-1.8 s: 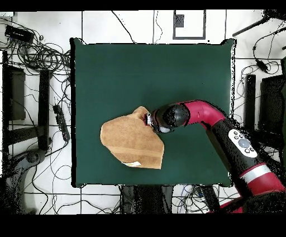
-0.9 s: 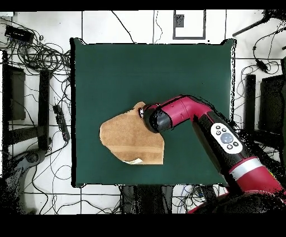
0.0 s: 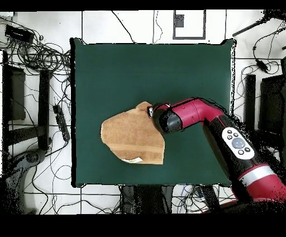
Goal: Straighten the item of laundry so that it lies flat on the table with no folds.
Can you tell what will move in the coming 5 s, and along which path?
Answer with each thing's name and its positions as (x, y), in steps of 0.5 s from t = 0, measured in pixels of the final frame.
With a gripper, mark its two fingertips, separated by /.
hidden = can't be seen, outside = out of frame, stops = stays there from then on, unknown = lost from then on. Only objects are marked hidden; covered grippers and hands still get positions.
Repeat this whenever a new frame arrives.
gripper: (151, 106)/(159, 104) (152, 110)/(160, 109) (151, 110)/(159, 110) (151, 110)/(158, 110) (150, 110)/(157, 110) (149, 109)/(157, 110) (149, 109)/(157, 110) (152, 110)/(152, 110) (152, 110)/(152, 110) (153, 110)/(153, 110) (162, 110)/(162, 110)

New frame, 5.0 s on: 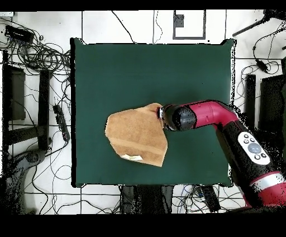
tan towel: (139, 134) (145, 132) (147, 131) (150, 130) (155, 129) (158, 128) stops
gripper: (164, 110)/(164, 110) (179, 112)/(179, 112) (180, 112)/(180, 112) (184, 111)/(184, 111) (191, 112)/(191, 112) (198, 113)/(206, 110) (202, 110)/(210, 106) (198, 106)/(207, 103) (179, 105)/(187, 100) (158, 105)/(166, 101) (152, 104)/(160, 101)

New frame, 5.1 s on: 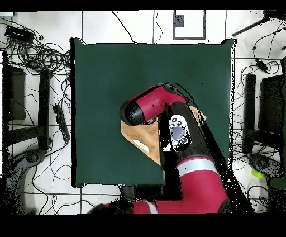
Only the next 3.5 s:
gripper: (152, 104)/(160, 101) (150, 103)/(157, 101) (147, 103)/(155, 101) (146, 102)/(154, 102) (144, 105)/(152, 105) (145, 109)/(152, 109) (150, 119)/(157, 119) (151, 122)/(159, 122)

